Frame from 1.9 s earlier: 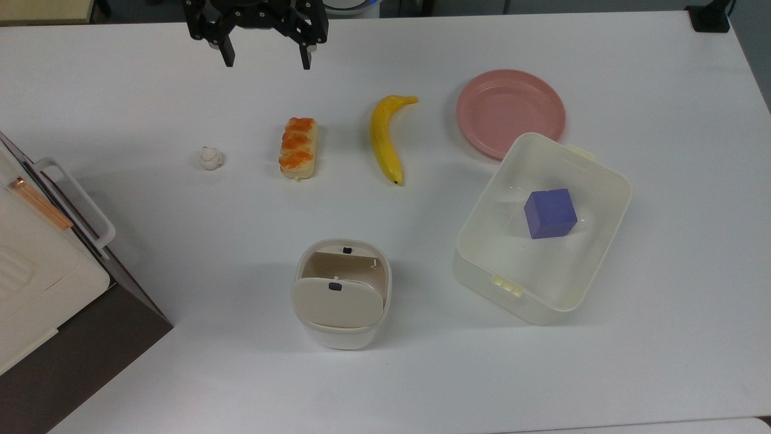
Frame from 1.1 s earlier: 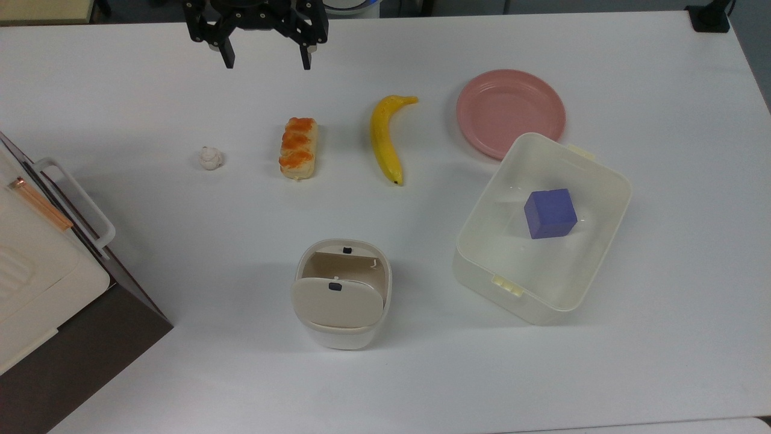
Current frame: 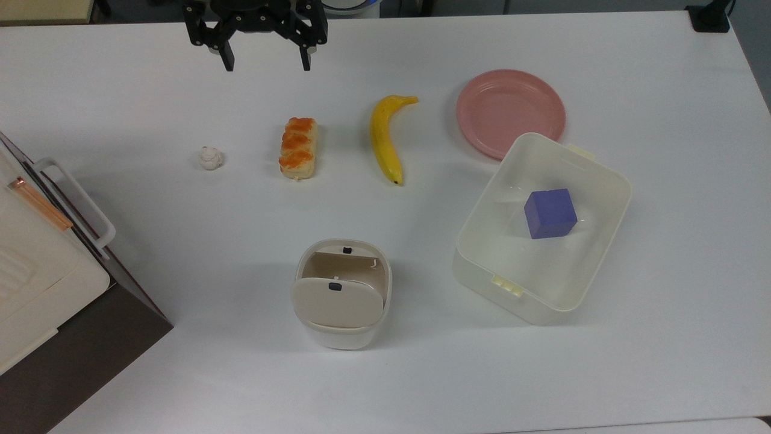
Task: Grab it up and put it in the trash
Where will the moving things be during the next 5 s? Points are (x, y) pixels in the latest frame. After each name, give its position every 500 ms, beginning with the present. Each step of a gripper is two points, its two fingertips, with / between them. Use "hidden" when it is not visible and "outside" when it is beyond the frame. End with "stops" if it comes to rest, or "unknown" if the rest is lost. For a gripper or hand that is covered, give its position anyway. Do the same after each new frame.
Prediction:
gripper: (233, 66)/(303, 65) (232, 66)/(302, 65) (232, 66)/(302, 64) (224, 68)/(293, 65) (204, 59)/(268, 59) (191, 76)/(250, 78) (177, 91)/(232, 94) (183, 114)/(234, 118) (177, 128)/(227, 131) (174, 141)/(221, 145) (170, 145)/(217, 148)

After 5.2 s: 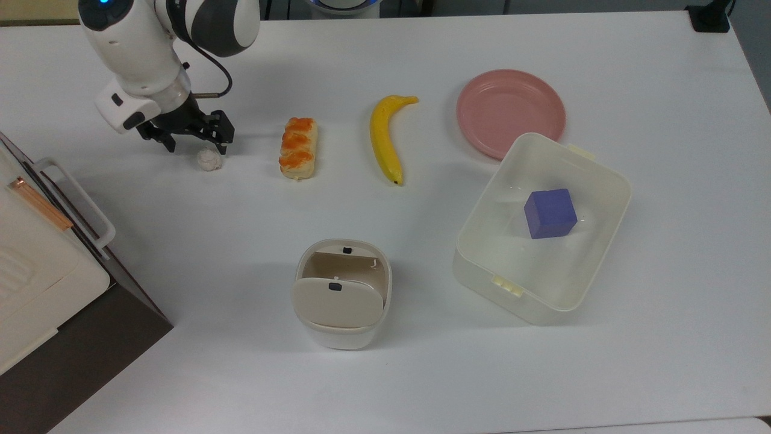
white crumpled paper ball: (211, 158) (211, 158) (210, 158) (210, 158) (212, 159) (224, 143) (256, 155) (293, 188) (315, 219) (320, 240) (328, 265)
gripper: (175, 149)/(222, 151) (189, 160)/(230, 159) (196, 163)/(224, 162) (203, 165)/(220, 164) (205, 167)/(221, 166) (216, 149)/(234, 147) (241, 162)/(261, 158) (284, 197)/(304, 191) (306, 227)/(326, 221) (311, 252)/(331, 246) (316, 275)/(338, 269)

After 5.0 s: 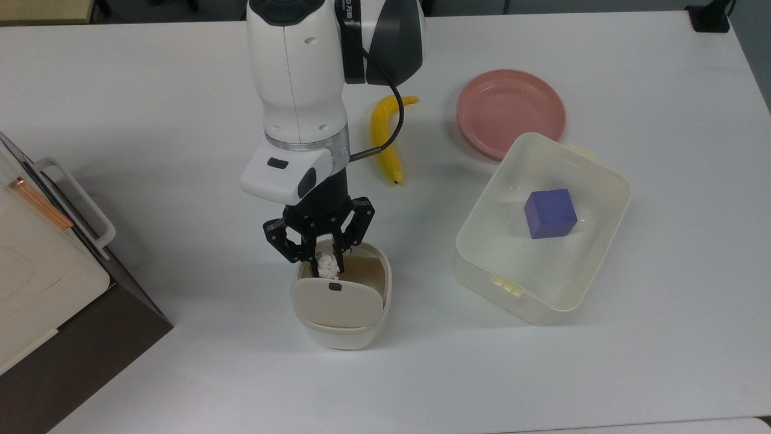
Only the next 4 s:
gripper: (316, 275)/(338, 269) (294, 274)/(358, 258) (293, 271)/(358, 256) (278, 233)/(342, 219) (247, 151)/(314, 140) (239, 107)/(307, 105) (234, 89)/(302, 88) (233, 68)/(303, 70) (240, 51)/(312, 53)

